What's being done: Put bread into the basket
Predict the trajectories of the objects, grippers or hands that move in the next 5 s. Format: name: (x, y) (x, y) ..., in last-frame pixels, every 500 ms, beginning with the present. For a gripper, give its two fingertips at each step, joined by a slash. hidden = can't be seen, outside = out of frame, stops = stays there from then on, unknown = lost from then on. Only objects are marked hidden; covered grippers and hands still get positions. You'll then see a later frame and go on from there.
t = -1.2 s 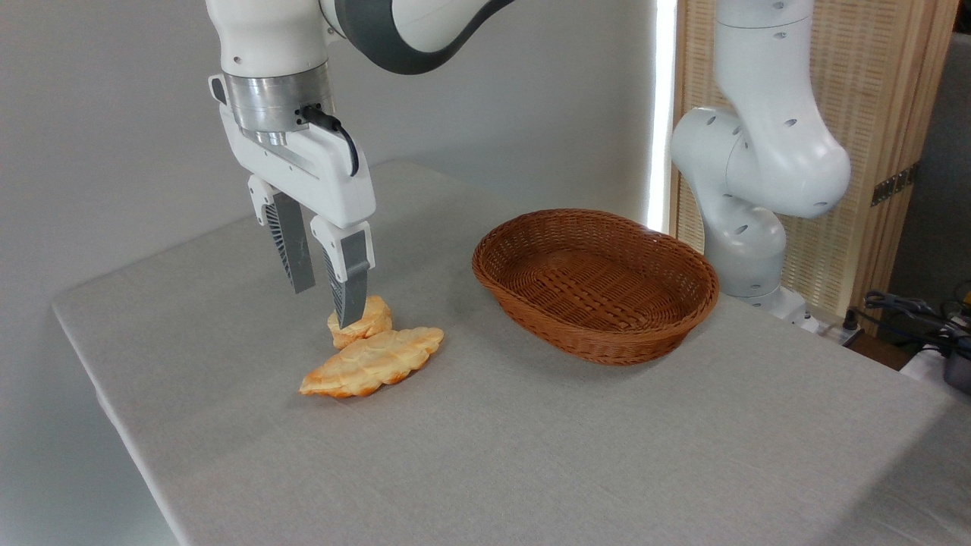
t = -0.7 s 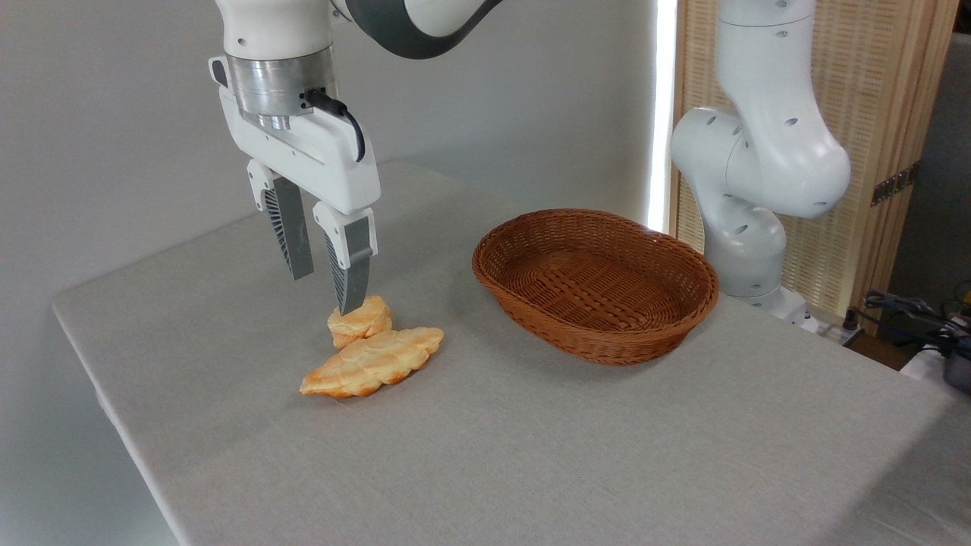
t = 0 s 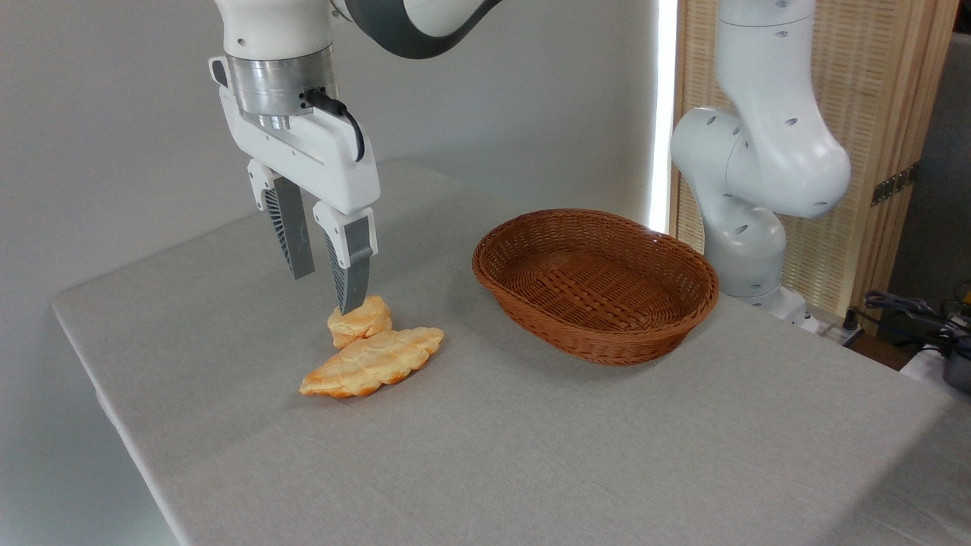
small round bread roll: (360, 323) (360, 323) (360, 323) (360, 323) (360, 323) (360, 323) (360, 323) (360, 324) (360, 325) (397, 285) (434, 246)
robot gripper: (303, 276)/(350, 312) (316, 276)/(363, 311) (316, 278)/(363, 311) (317, 278)/(363, 311) (326, 284)/(367, 318) (335, 291)/(371, 326) (342, 298)/(371, 330) (348, 305)/(371, 332) (354, 312)/(370, 335) (385, 270)/(409, 292) (417, 228)/(447, 248)

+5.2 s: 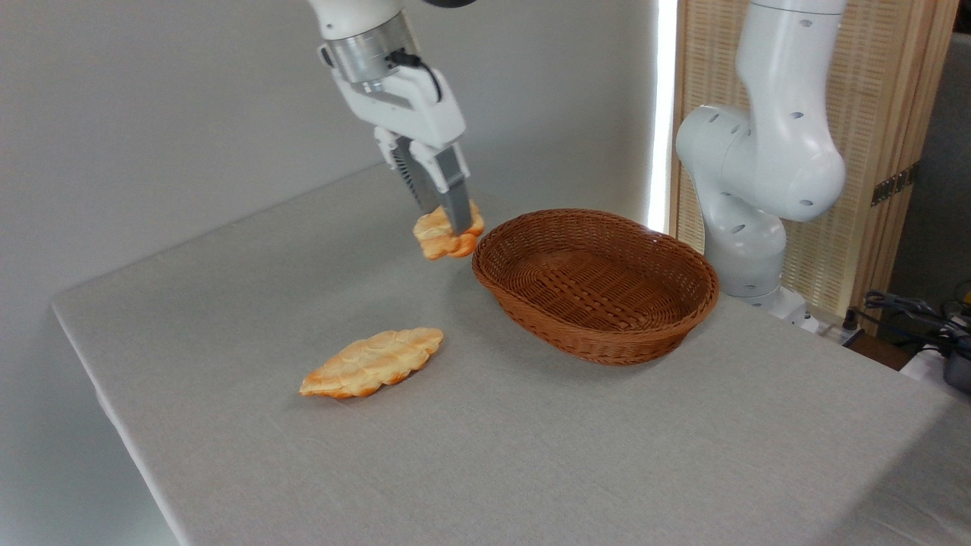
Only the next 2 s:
small round bread roll: (449, 231) (497, 234) (529, 246) (532, 258) (531, 259)
robot gripper: (429, 211)/(463, 231) (481, 217)/(511, 236) (510, 224)/(541, 243) (496, 224)/(530, 245) (425, 219)/(465, 246)

